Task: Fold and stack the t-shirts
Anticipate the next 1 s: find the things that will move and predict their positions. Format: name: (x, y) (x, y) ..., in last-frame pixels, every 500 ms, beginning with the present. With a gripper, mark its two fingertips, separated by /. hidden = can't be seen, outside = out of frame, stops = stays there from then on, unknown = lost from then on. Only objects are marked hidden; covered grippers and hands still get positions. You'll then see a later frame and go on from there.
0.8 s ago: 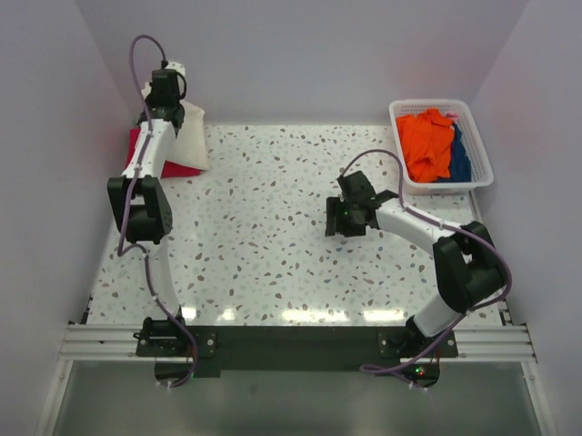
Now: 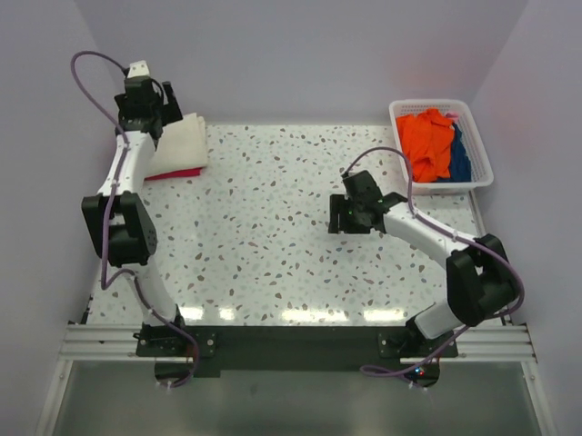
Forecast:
robot's left gripper: (143, 119)/(173, 111) (231, 190)/(260, 189) (256, 222)/(284, 227)
robot's right gripper: (329, 231)/(348, 231) (335, 222)/(354, 221) (348, 215)/(369, 216)

